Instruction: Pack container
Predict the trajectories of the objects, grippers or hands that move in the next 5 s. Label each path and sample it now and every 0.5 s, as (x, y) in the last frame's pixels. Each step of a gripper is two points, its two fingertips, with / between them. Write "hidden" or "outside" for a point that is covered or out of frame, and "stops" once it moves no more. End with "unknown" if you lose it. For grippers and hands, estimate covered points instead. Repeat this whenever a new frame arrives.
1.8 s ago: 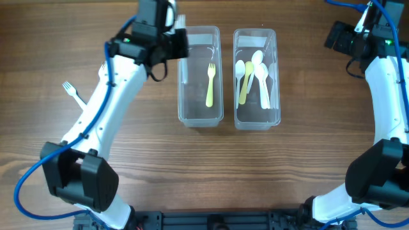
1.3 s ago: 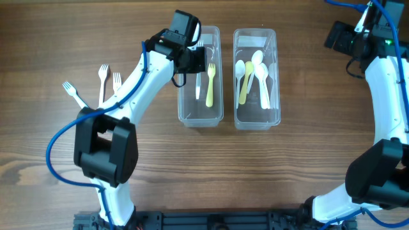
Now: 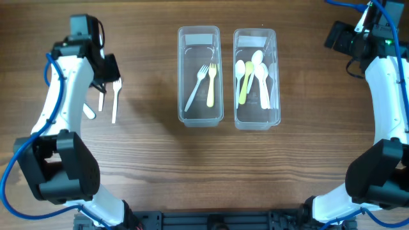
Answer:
white plastic fork: (116, 97) (116, 97) (116, 97) (117, 97) (137, 49) (195, 56) (211, 82) (215, 87) stops
robot's left gripper: (100, 79)/(112, 76) (112, 90)/(123, 88) (109, 96)/(120, 94) (117, 94)/(117, 94) (120, 37)/(120, 37) (196, 53)/(196, 53) (194, 62)/(209, 62) (103, 62)/(123, 60) (89, 77)/(105, 74) (96, 84)/(110, 83) (98, 87)/(113, 86)

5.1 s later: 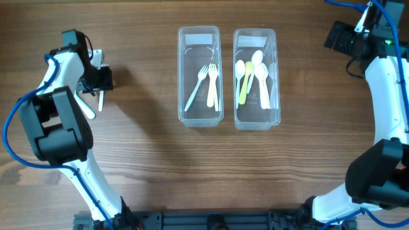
cream-white plastic fork: (102, 87) (103, 88) (126, 38) (201, 57) (205, 68) (203, 69) stops
light blue plastic fork: (79, 100) (79, 100) (79, 100) (79, 100) (79, 100) (79, 100) (79, 100) (79, 100) (79, 100) (97, 92) (142, 72)
robot's left gripper: (98, 87)/(113, 85) (105, 86)/(105, 86) (129, 37)/(130, 37) (206, 55)/(206, 55) (196, 64)/(216, 64) (107, 60)/(124, 51) (76, 90)/(88, 79) (72, 100)/(85, 89) (75, 103)/(85, 94) (78, 99)/(79, 98) (85, 45)/(86, 44)

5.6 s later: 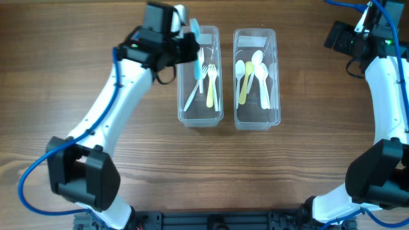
light blue plastic fork: (196, 49) (194, 66) (193, 74) stops
robot's left gripper: (195, 46)/(196, 46) (188, 61)/(208, 60) (127, 62)/(155, 61) (113, 123)/(141, 115) (103, 138)/(133, 124) stops
robot's right gripper: (334, 34)/(367, 44) (334, 34)/(367, 44) (334, 34)/(367, 44) (334, 34)/(367, 44) (334, 34)/(367, 44) (334, 34)/(367, 44) (334, 25)/(369, 35) (376, 74)/outside (317, 106)/(354, 111) (299, 114)/(335, 114) (296, 116)/(332, 116)

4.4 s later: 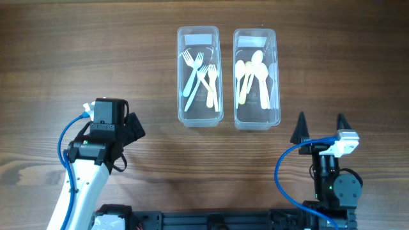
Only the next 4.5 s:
robot's left gripper: (103, 138)/(133, 124) (103, 138)/(133, 124) (103, 138)/(133, 124) (79, 137)/(111, 118) (71, 146)/(100, 129) (95, 130)/(121, 119) (96, 128)/(129, 122) stops

